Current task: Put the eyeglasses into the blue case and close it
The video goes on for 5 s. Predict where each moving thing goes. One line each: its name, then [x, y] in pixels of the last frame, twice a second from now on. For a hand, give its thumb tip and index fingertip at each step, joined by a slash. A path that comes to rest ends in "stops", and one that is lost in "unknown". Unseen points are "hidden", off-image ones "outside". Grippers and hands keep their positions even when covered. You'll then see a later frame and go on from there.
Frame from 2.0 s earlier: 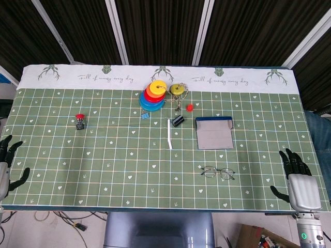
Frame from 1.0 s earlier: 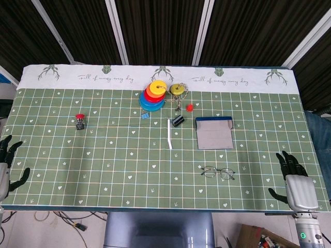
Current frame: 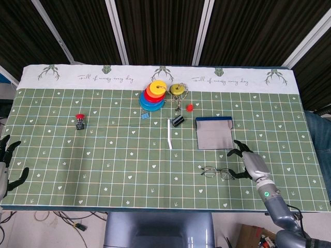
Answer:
thin-framed eyeglasses: [218, 173] [218, 173] [218, 173] [218, 173] [218, 172] [218, 171] [217, 170] [217, 167] [218, 155] [220, 143] [219, 135]
right robot hand: [229, 170]/[228, 156] [222, 169]/[222, 160] [220, 171]/[220, 165] [219, 171]/[219, 166] [218, 171]/[219, 168] [218, 170]/[219, 168] [218, 170]/[218, 168] [217, 168]/[218, 166] [219, 156]/[219, 155] [220, 144]/[221, 142] [218, 135]/[219, 133]

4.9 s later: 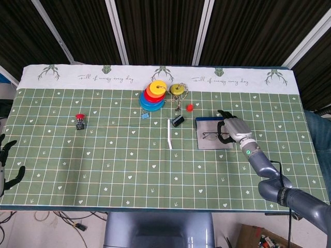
thin-framed eyeglasses: [219, 136] [218, 131] [214, 130] [212, 130] [212, 130] [212, 130] [212, 130] [212, 130] [212, 130] [213, 129] [214, 127]
right robot hand: [218, 136]/[219, 134] [218, 131]/[218, 129] [214, 129]/[215, 127] [212, 127]/[212, 125] [211, 128]/[207, 113] [212, 138]/[207, 114] [217, 149]/[211, 129] [216, 151]/[210, 133] [216, 148]/[210, 131] [217, 145]/[212, 127] [217, 142]/[212, 125]

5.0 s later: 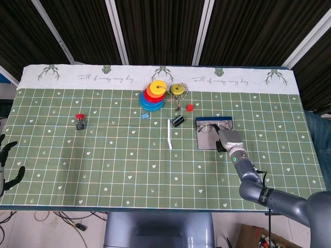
right robot hand: [217, 142]/[212, 125] [219, 136]/[215, 121] [217, 138]/[213, 121] [215, 150]/[210, 125] [215, 152]/[208, 126] [214, 151]/[208, 126] [214, 150]/[208, 127] [213, 149]/[208, 129] [213, 148]/[209, 131] [213, 146]/[209, 132] [215, 140]/[210, 131]

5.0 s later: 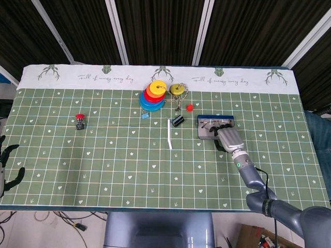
thin-framed eyeglasses: [216, 124] [216, 124] [216, 124] [216, 124] [216, 124] [215, 126] [212, 129] [208, 133] [205, 137] hidden hidden
blue glasses case: [216, 127] [216, 128] [216, 127] [216, 127] [216, 127] [215, 127] [212, 129] [208, 133] [203, 135] [203, 135] [205, 133]
right robot hand: [215, 140]/[210, 131] [213, 141]/[209, 130] [212, 138]/[210, 133] [211, 138]/[210, 135] [209, 140]/[209, 136] [208, 138]/[208, 136] [205, 139]/[205, 136] [202, 140]/[202, 137] [198, 139]/[197, 136] [197, 135]/[195, 129] [199, 129]/[198, 124]

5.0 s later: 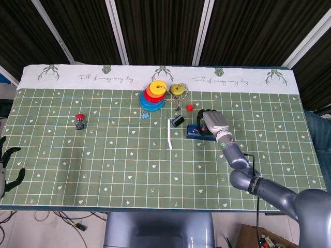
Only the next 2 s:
right robot hand: [199, 129]/[198, 124] [201, 129]/[197, 118] [203, 130]/[199, 102] [230, 152]/[228, 119] [270, 179]/[278, 145]

